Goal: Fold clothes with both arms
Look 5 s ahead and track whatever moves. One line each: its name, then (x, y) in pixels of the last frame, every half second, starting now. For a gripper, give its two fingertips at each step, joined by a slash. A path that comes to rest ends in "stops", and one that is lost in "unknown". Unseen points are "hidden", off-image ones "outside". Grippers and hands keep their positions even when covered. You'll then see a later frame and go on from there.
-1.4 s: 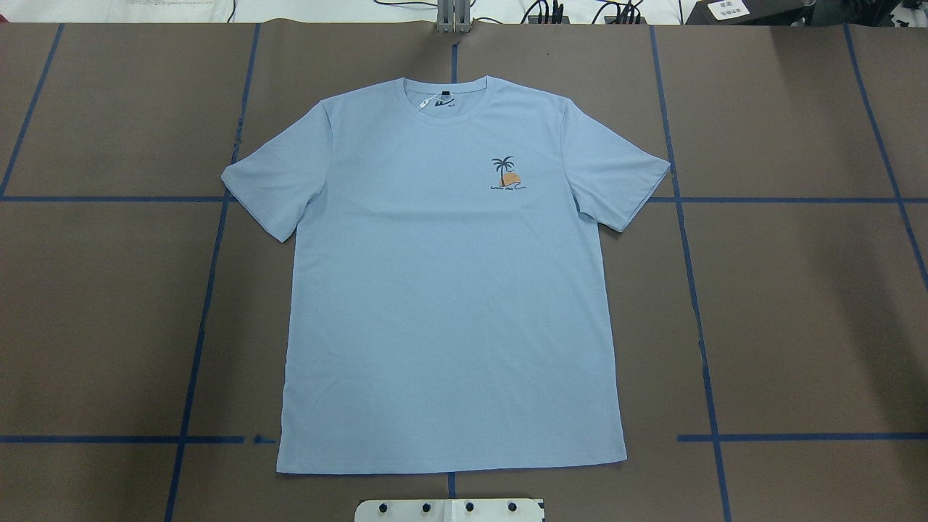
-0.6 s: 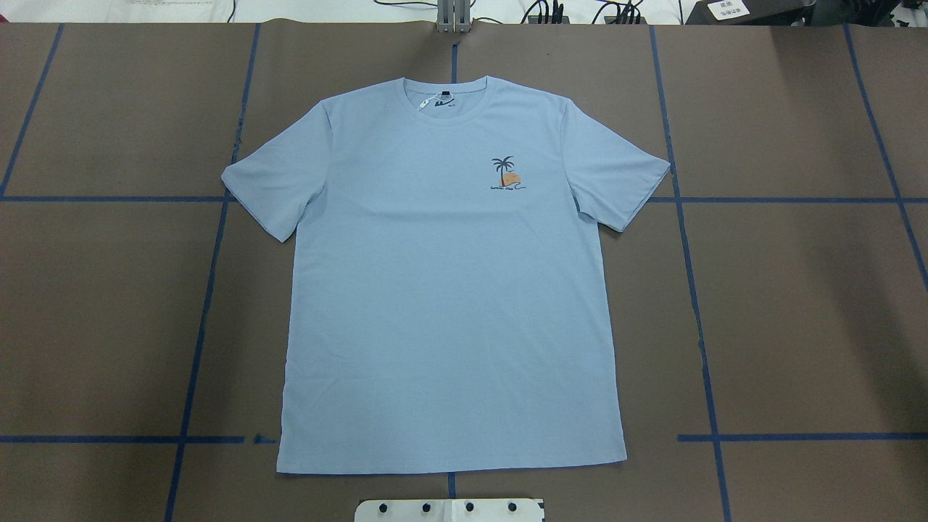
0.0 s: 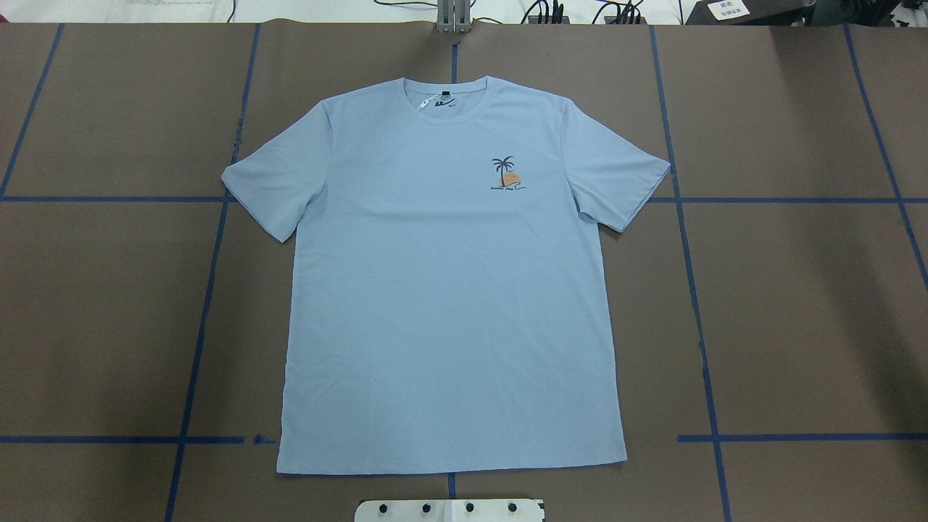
robot's right gripper: outside outside (761, 101)/(812, 97) (656, 124)/(699, 126) (641, 150)/(677, 151) (638, 161)/(669, 161) (644, 162)/(661, 162) (634, 148)/(635, 148) (578, 125)/(578, 125) (510, 135)/(511, 135) (506, 132)/(507, 132)

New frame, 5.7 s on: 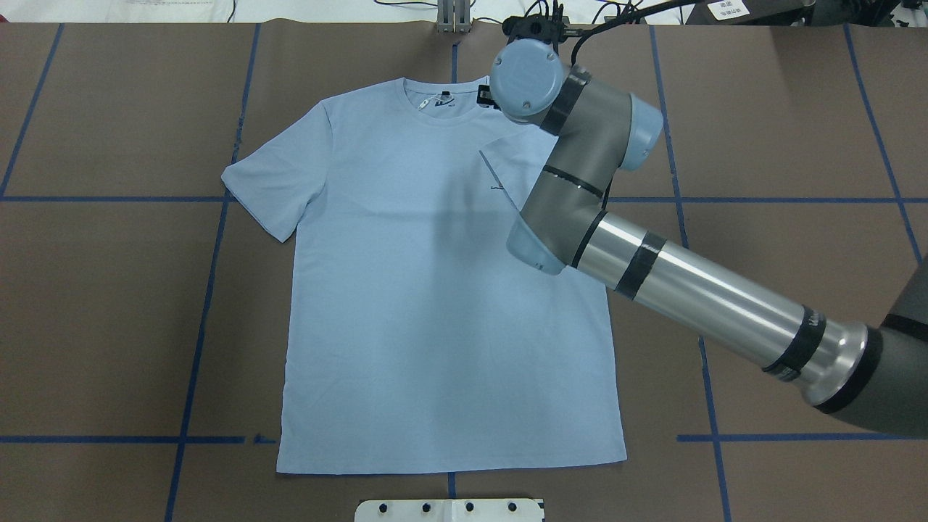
robot's left gripper: outside outside (124, 93)/(170, 96) (201, 133)/(231, 131) (223, 163)/(250, 161) (222, 169)/(246, 167) (224, 171)/(246, 169) (247, 163)/(247, 163) (304, 152)/(305, 152) (359, 158)/(360, 158) (365, 159)/(370, 158)
robot's right gripper: (505, 104)/(546, 109) (610, 49)/(668, 44) (761, 33)/(818, 26) (782, 39)/(839, 32) (784, 40)/(842, 33) (785, 40)/(842, 32) (785, 40)/(842, 33) (785, 40)/(842, 32) (785, 42)/(843, 35) stops

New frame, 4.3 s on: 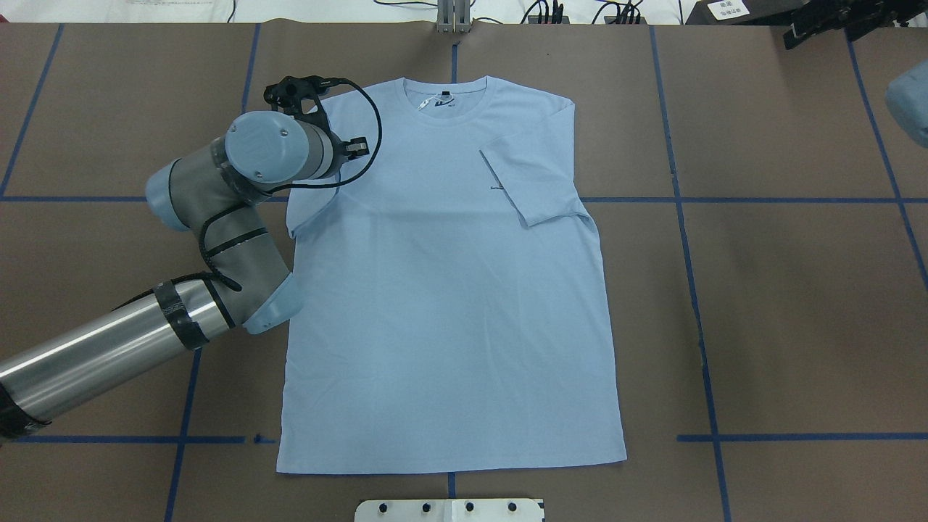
robot's left gripper: (344, 156)/(344, 156) (367, 158)/(368, 158) (353, 162)/(382, 158) (314, 184)/(369, 184) (303, 265)/(359, 262) (278, 385)/(333, 375) (278, 440)/(315, 431) (274, 448)/(311, 439) (278, 457)/(312, 449) (292, 459)/(304, 457) (302, 457)/(303, 457)
robot's right gripper: (786, 43)/(843, 36) (786, 46)/(844, 38) (767, 62)/(823, 56) (699, 153)/(759, 154) (624, 282)/(681, 297) (612, 365)/(667, 385) (607, 379)/(664, 398) (605, 382)/(662, 401) (604, 387)/(660, 404) stops

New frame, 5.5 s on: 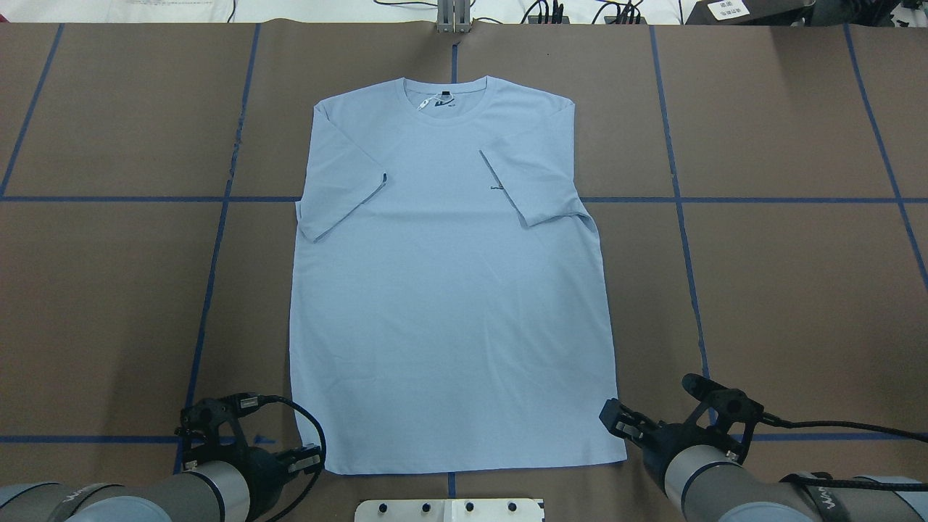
light blue t-shirt: (450, 281) (450, 281) (450, 281) (450, 281) (450, 281) (451, 282) (464, 322) (462, 280) (460, 240) (461, 225) (461, 220)
robot's left gripper: (312, 450)/(313, 450) (314, 435)/(315, 435) (313, 431)/(314, 431) (312, 431)/(313, 431) (311, 431)/(313, 431) (311, 432)/(312, 432) (294, 466)/(296, 466) (303, 403)/(304, 403) (286, 273)/(288, 273) (303, 188)/(304, 188) (323, 153)/(324, 153)
robot's right gripper: (612, 405)/(655, 425) (593, 422)/(634, 441) (596, 440)/(631, 455) (600, 441)/(634, 455) (615, 450)/(619, 452) (623, 450)/(624, 451) (656, 464)/(658, 464) (647, 374)/(648, 374) (638, 242)/(640, 243) (624, 155)/(625, 156) (605, 136)/(607, 136)

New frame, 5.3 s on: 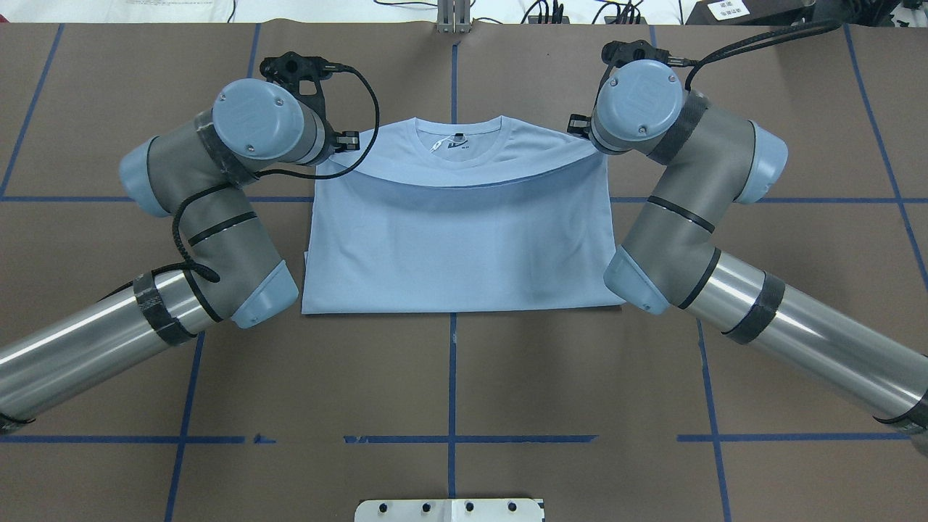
light blue t-shirt: (461, 220) (457, 217) (448, 209) (448, 209) (448, 209) (448, 209) (448, 209) (448, 209) (448, 208) (440, 206) (399, 194)
robot's left gripper: (329, 148)/(330, 148) (326, 142)/(327, 142) (316, 130)/(317, 130) (308, 133)/(332, 136) (279, 153)/(330, 161) (266, 229)/(315, 233) (278, 257)/(308, 258) (287, 270)/(312, 272) (299, 272)/(302, 272) (281, 259)/(282, 259) (227, 170)/(228, 171)
robot's right gripper: (603, 141)/(604, 141) (599, 152)/(600, 152) (595, 151)/(597, 151) (579, 150)/(603, 154) (569, 128)/(623, 133) (569, 125)/(624, 130) (570, 126)/(625, 131) (570, 128)/(624, 133) stops

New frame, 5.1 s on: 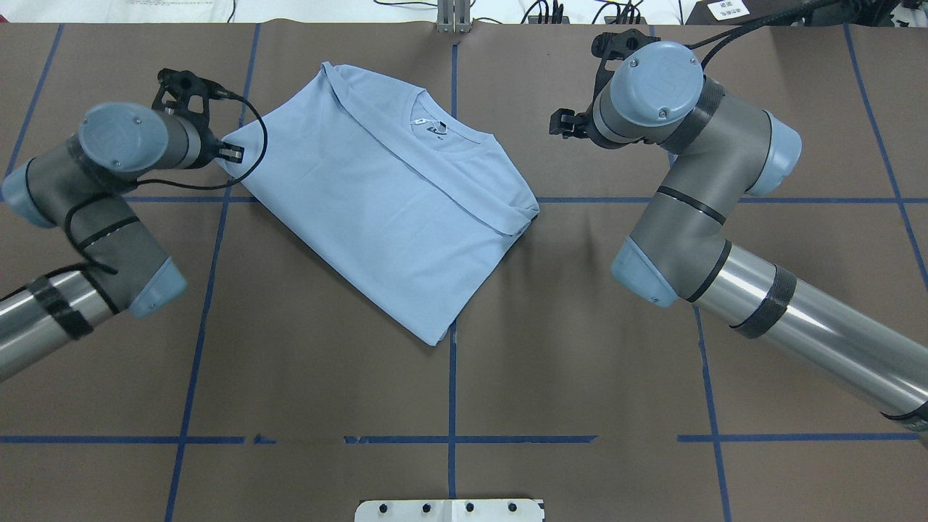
light blue t-shirt: (390, 191) (374, 178) (360, 165) (360, 165) (360, 165) (360, 165) (360, 165) (360, 165) (360, 165) (365, 171) (394, 207)
robot's left gripper: (224, 148)/(225, 148) (224, 81)/(225, 82) (216, 80)/(248, 91) (211, 84)/(259, 100) stops
robot's right gripper: (566, 133)/(620, 139) (562, 133)/(616, 139) (532, 148)/(578, 165) (489, 181)/(520, 204) (472, 209)/(503, 229) (472, 208)/(502, 225) (474, 209)/(499, 222) (473, 211)/(497, 223) (478, 213)/(491, 220) (483, 215)/(484, 216) (512, 277)/(514, 278)

